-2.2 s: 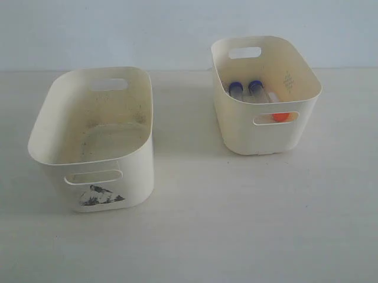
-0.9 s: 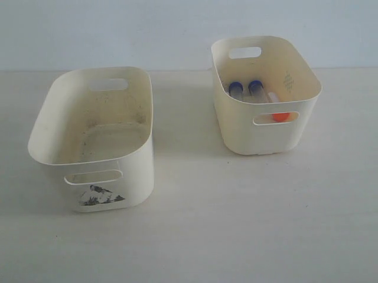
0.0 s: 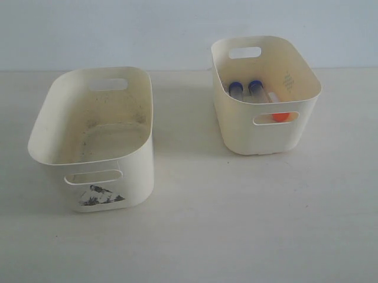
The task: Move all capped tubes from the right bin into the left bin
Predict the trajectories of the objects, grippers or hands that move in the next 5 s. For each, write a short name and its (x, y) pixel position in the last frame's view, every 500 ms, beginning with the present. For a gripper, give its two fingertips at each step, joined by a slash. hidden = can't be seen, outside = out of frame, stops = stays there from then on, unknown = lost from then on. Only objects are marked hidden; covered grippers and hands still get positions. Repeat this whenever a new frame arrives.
robot's right gripper: outside outside outside outside outside (303, 2)/(303, 2) (254, 28)/(254, 28) (248, 70)/(248, 70) (246, 82)/(246, 82) (242, 89)/(243, 89) (230, 94)/(252, 96)

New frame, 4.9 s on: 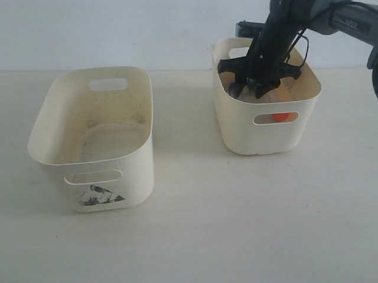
blue-capped clear tube: (238, 96) (238, 96) (238, 96) hidden (253, 60) (218, 35) (125, 56) (104, 144) (105, 171) (106, 177) hidden
robot's right gripper: (231, 91)/(252, 92) (226, 90)/(251, 92) (228, 99)/(247, 101) (233, 102)/(246, 103) (245, 60)/(260, 60) (225, 23)/(241, 25) (110, 58)/(130, 56) (77, 114)/(100, 104) (189, 19)/(190, 19) (252, 44)/(252, 44) (256, 75)/(256, 75)

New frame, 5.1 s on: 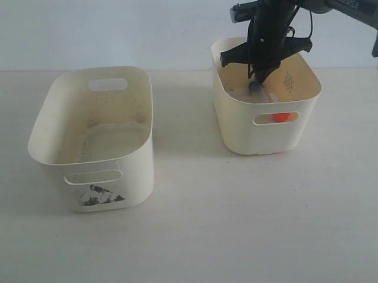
blue-capped clear tube: (260, 95) (260, 95) (260, 95) (260, 95) (260, 95) (260, 95) hidden (256, 80) (234, 16) (112, 85) (106, 138)
robot's right gripper: (254, 77)/(254, 77) (248, 85)/(249, 85) (251, 82)/(251, 82) (247, 81)/(248, 81) (236, 97)/(254, 94) (243, 99)/(263, 94) (243, 105)/(258, 102) (251, 84)/(266, 81) (218, 25)/(235, 26) (98, 92)/(118, 84) (109, 71)/(111, 70)

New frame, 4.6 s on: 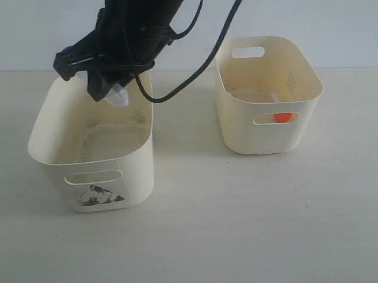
blue-capped clear tube: (98, 78) (106, 137) (107, 134) (107, 130) stops
robot's right gripper: (84, 91)/(104, 83) (128, 65)/(128, 65) (242, 23)/(242, 23) (254, 69)/(254, 69) (252, 92)/(252, 92) (243, 102)/(243, 102) (237, 94)/(237, 94) (235, 85)/(235, 85) (215, 89)/(251, 98) (214, 85)/(252, 96) (214, 92)/(250, 101)

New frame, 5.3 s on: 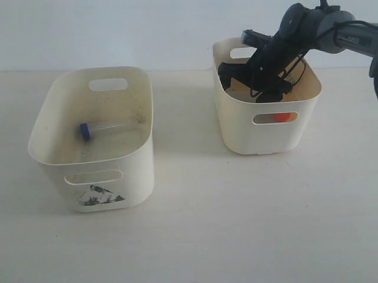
orange-capped clear tube: hidden hidden hidden hidden (248, 97) (236, 52) hidden hidden hidden hidden hidden
robot's right gripper: (214, 91)/(250, 101) (217, 101)/(255, 105) (217, 103)/(255, 104) (219, 102)/(253, 104) (230, 103)/(245, 104) (230, 51)/(247, 52) (103, 78)/(125, 74) (108, 98)/(113, 96) (188, 38)/(189, 37) (259, 53)/(260, 53) (260, 80)/(260, 80)

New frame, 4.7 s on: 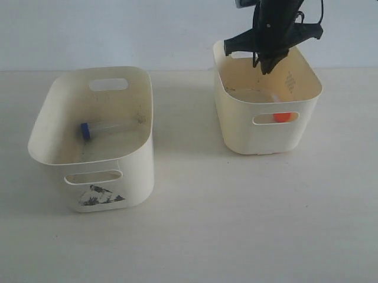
orange-capped clear tube: (279, 108) (279, 108) (279, 108) (279, 108) (279, 108) (279, 108) (279, 108) (278, 108) (275, 109) (272, 109) (270, 99)
robot's right gripper: (259, 68)/(260, 68) (259, 85)/(260, 85) (257, 89)/(258, 89) (258, 99)/(259, 99) (257, 100)/(258, 100) (263, 104)/(264, 104) (250, 110)/(282, 97) (251, 119)/(283, 106) (256, 119)/(280, 109) (257, 118)/(274, 111) (257, 115)/(273, 108)

